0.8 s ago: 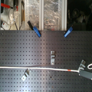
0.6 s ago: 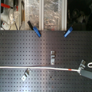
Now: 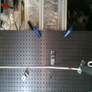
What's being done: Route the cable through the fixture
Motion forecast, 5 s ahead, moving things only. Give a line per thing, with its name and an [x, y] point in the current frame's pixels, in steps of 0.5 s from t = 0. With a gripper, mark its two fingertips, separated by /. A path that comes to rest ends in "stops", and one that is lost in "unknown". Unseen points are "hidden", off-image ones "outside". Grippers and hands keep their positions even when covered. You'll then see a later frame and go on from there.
white cable with red mark: [46, 67] [45, 67] [43, 66] [42, 66] [42, 66] [43, 66] [43, 66] [42, 66] [40, 66] [40, 67] [40, 69]
robot's right gripper: outside [89, 71]/[89, 70] [83, 73]/[83, 72] [80, 74]/[80, 73] [85, 71]/[85, 70] [82, 69]/[83, 68] [82, 67]/[82, 66] [81, 72]/[82, 71] [75, 77]/[76, 76] [73, 77]/[74, 77] [81, 76]/[81, 75]

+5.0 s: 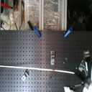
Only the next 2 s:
white cable with red mark: [40, 69] [44, 68] [44, 67] [42, 66] [41, 66]
robot's right gripper: [81, 76]/[81, 75] [87, 72]/[87, 71] [86, 69]/[86, 68] [83, 67]/[83, 66] [77, 66]/[77, 65]

